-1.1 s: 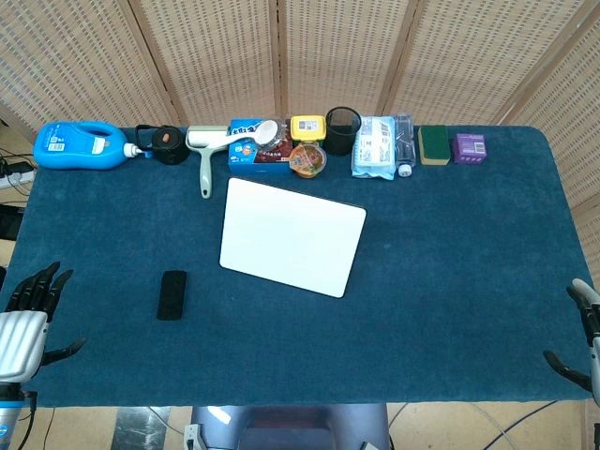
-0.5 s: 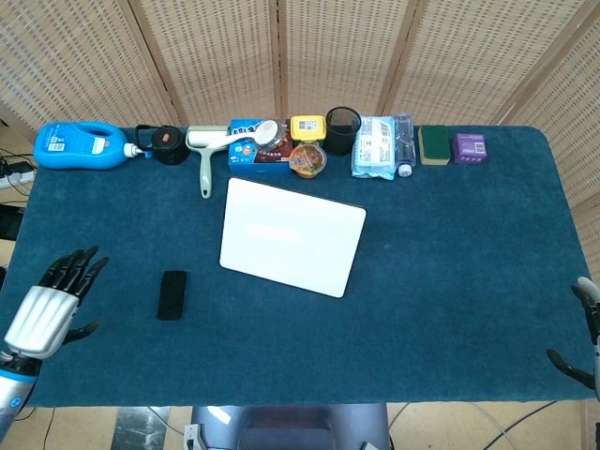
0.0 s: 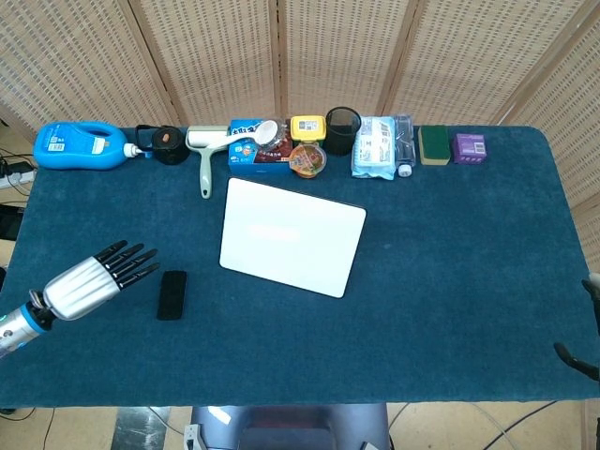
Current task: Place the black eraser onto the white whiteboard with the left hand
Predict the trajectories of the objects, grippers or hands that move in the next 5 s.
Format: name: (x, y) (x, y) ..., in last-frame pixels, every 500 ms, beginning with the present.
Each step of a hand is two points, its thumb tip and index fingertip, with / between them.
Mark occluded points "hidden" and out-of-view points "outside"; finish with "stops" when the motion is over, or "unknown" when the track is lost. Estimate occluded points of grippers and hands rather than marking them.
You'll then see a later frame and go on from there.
black eraser: (172, 295) (172, 295) (172, 295) (172, 295) (177, 290) (201, 272) (246, 246) (267, 235) stops
left robot hand: (128, 293)/(159, 265) (153, 303)/(197, 290) (157, 305)/(205, 299) (158, 303)/(197, 302) (163, 298)/(197, 302) (188, 283)/(219, 290) (232, 259)/(262, 269) (254, 249)/(287, 260) (255, 245)/(292, 251) (258, 255)/(306, 248) (210, 269)/(239, 239)
right robot hand: (555, 344)/(582, 280) (564, 339)/(597, 276) (567, 338)/(598, 276) (568, 339)/(598, 277) (566, 340)/(598, 277) (563, 342)/(595, 279) (562, 343)/(593, 279) (561, 344)/(592, 280) (560, 345)/(592, 280) (559, 345)/(590, 282) (557, 347)/(586, 283)

